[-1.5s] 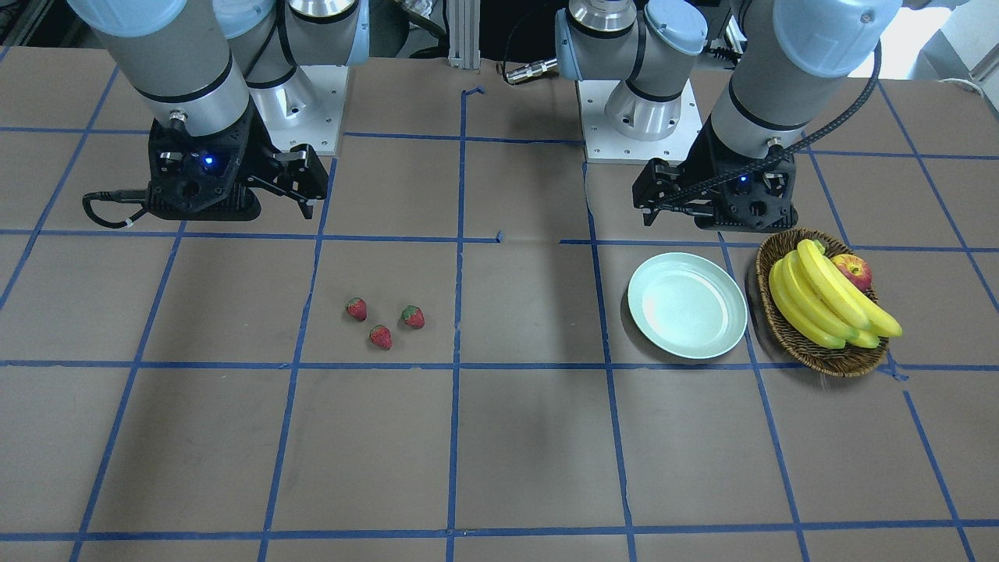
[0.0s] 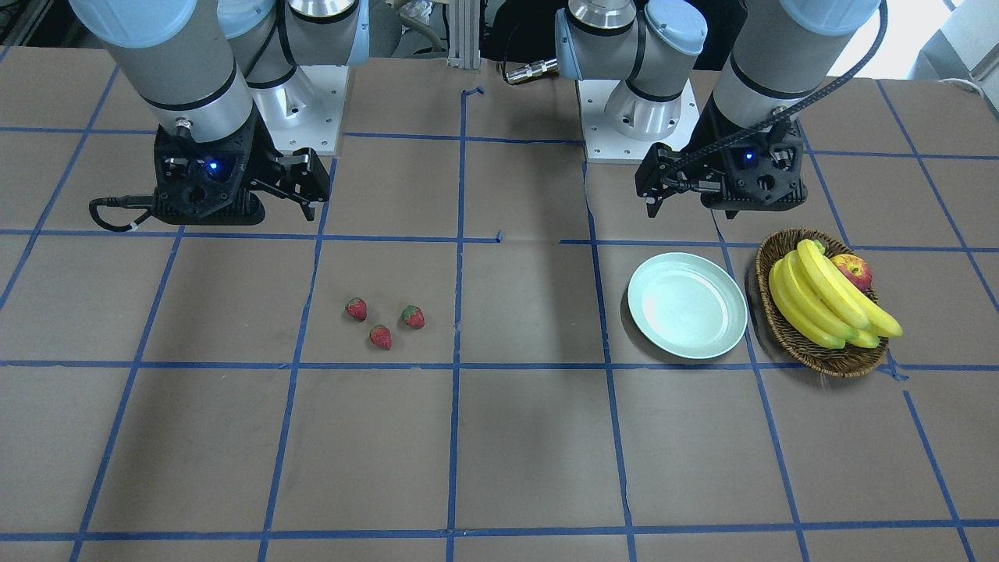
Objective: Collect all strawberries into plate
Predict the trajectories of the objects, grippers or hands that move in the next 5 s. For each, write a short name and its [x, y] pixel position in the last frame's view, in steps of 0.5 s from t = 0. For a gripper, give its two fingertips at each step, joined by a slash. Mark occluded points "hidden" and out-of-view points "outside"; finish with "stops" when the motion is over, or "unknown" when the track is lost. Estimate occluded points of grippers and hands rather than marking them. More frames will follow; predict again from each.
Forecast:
red strawberry: [356, 309] [356, 309] [356, 309] [356, 309] [356, 309] hidden hidden hidden hidden [356, 314] [384, 311]
robot's left gripper: [723, 214]/[653, 213] [721, 215]/[650, 214] [717, 220]/[648, 219] [716, 222]/[647, 221] [714, 223]/[645, 222] [708, 224]/[640, 223] [704, 225]/[637, 224] stops
robot's right gripper: [309, 214]/[232, 214] [308, 215]/[230, 214] [309, 215]/[231, 215] [315, 219]/[238, 220] [325, 225]/[249, 229] [348, 236]/[279, 255] [368, 274]/[310, 296] [375, 289]/[324, 313] [376, 297]/[330, 320] [364, 307]/[345, 317] [350, 312]/[331, 321]

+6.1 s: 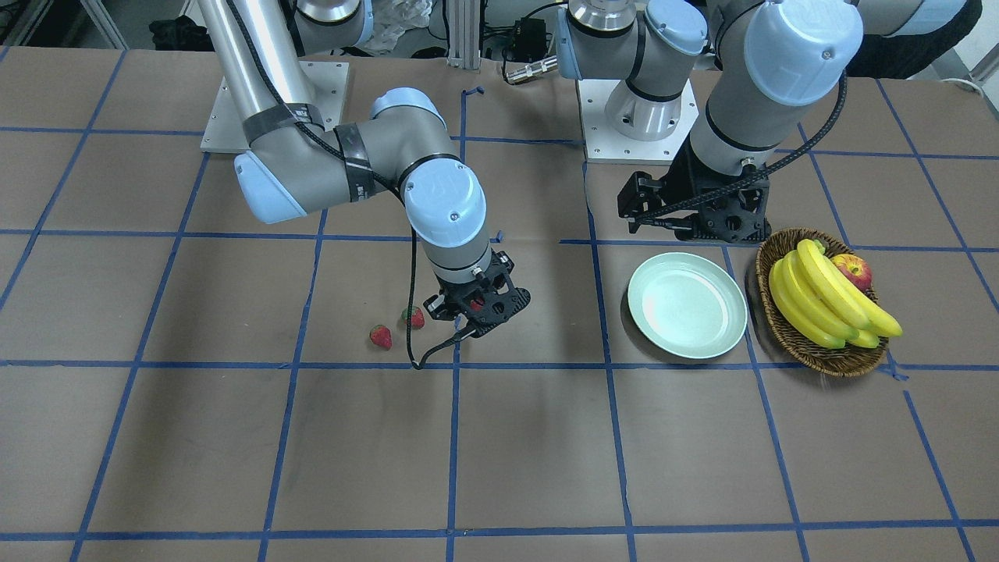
red strawberry: [476, 303] [489, 309] [501, 314] [502, 315] [503, 315] [503, 315] [503, 315] [503, 315] [503, 315] hidden hidden
red strawberry: [381, 337] [381, 337] [381, 337] hidden hidden hidden [381, 337] hidden [383, 340] [429, 335] [475, 329]
robot's right gripper: [482, 302]/[466, 313] [506, 307]/[491, 317] [519, 297]/[485, 321] [495, 288]/[444, 317] [410, 312]/[354, 340] [399, 316]/[348, 344] [396, 322]/[350, 348] [391, 330]/[357, 348] [383, 340]/[365, 349] [435, 322]/[417, 331] [498, 313]/[481, 322]

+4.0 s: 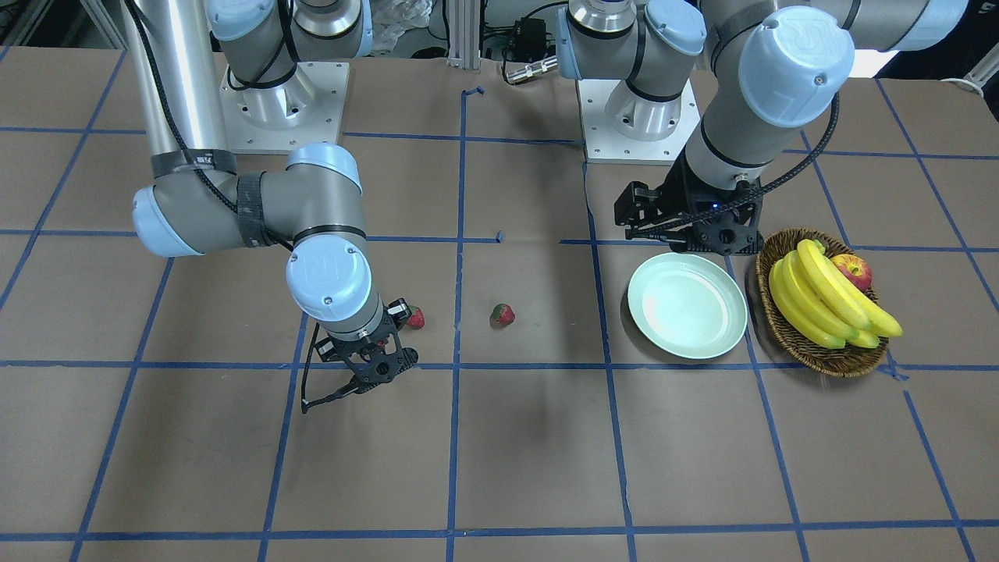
red strawberry: [382, 340] [428, 335] [474, 329] [495, 327] [493, 327] stops
robot's right gripper: [383, 340]/[365, 349] [434, 322]/[415, 331] [498, 313]/[480, 322] [496, 325]/[480, 334] [489, 325]/[472, 336] [502, 315]/[461, 339] [470, 308]/[419, 337] [443, 293]/[399, 325] [433, 294]/[396, 325] [428, 312]/[404, 332] [416, 334]/[416, 334]

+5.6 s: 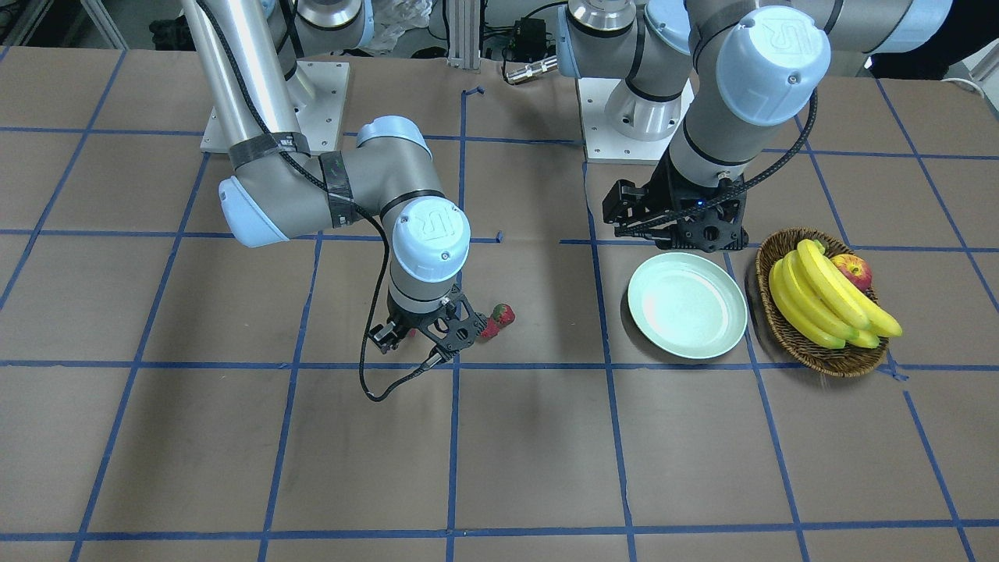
red strawberry with green top: hidden hidden [411, 326] [443, 317] [475, 309] [504, 305] [530, 311] [555, 317] stops
robot's left gripper: [684, 232]/[620, 232] [683, 232]/[618, 232] [683, 232]/[619, 232] [685, 232]/[620, 231] [695, 233]/[631, 234] [743, 247]/[679, 249] [747, 261]/[686, 263] [744, 262]/[684, 264] [747, 264]/[686, 266] [728, 272]/[667, 276] [669, 293]/[609, 297]
robot's right gripper: [421, 320]/[394, 342] [426, 303]/[385, 337] [416, 312]/[393, 332] [416, 325]/[401, 337] [459, 311]/[442, 322] [515, 296]/[498, 306] [554, 301]/[539, 312] [562, 304]/[544, 317] [572, 280]/[529, 311] [500, 267]/[441, 293] [387, 258]/[314, 274]

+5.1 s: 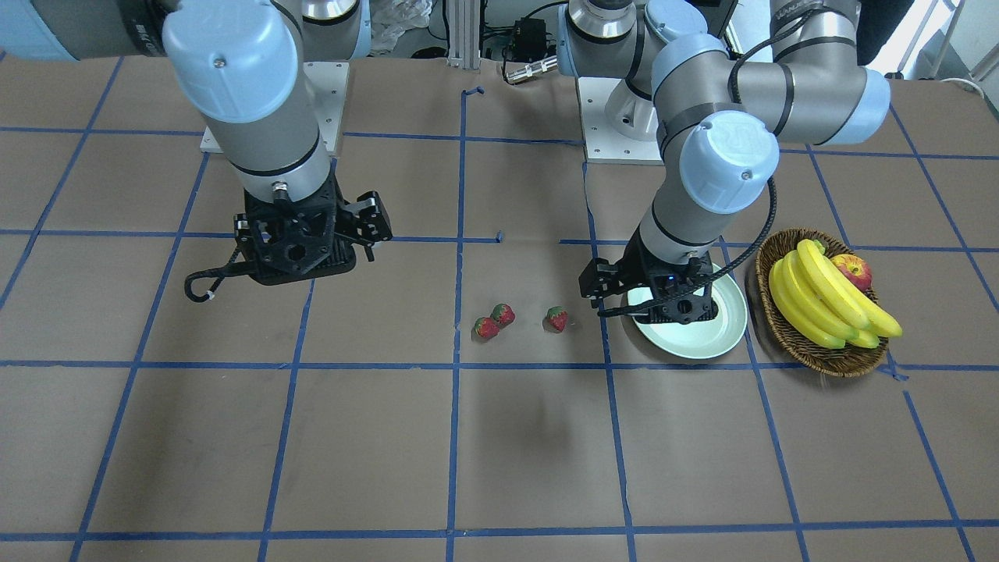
red strawberry with green top: [556, 320] [556, 320] [556, 320] [556, 320] [556, 320] hidden hidden hidden hidden [651, 305] [654, 325]
robot's left gripper: [658, 297]/[599, 301] [625, 313]/[567, 317] [599, 317]/[547, 320] [582, 315]/[538, 320] [564, 311]/[544, 313] [587, 311]/[567, 312] [669, 299]/[649, 298] [703, 298]/[684, 296] [725, 304]/[674, 301] [670, 314]/[614, 320] [586, 301]/[533, 303]
robot's right gripper: [372, 256]/[298, 270] [317, 234]/[238, 240] [313, 229]/[235, 234] [314, 230]/[236, 235] stops

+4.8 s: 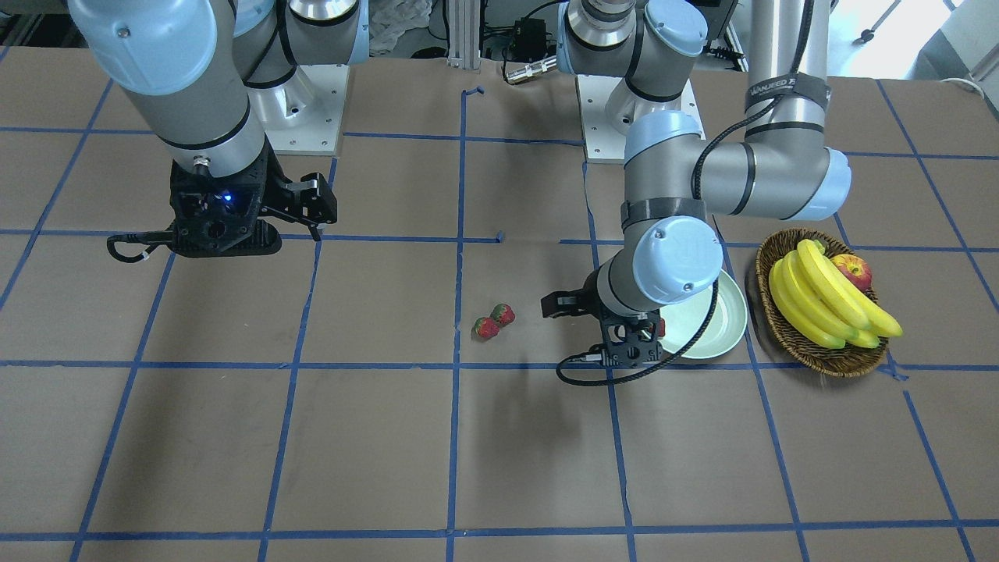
red strawberry: [503, 315] hidden hidden hidden [502, 315] [502, 315] [501, 315] hidden hidden hidden [710, 304]
robot's left gripper: [611, 306]/[557, 312] [558, 306]/[507, 300] [534, 317]/[486, 307] [525, 320]/[485, 311] [524, 318]/[488, 309] [527, 314]/[488, 303] [525, 314]/[490, 303] [521, 314]/[502, 308] [537, 309]/[517, 304] [624, 298]/[603, 292] [716, 297]/[696, 291]

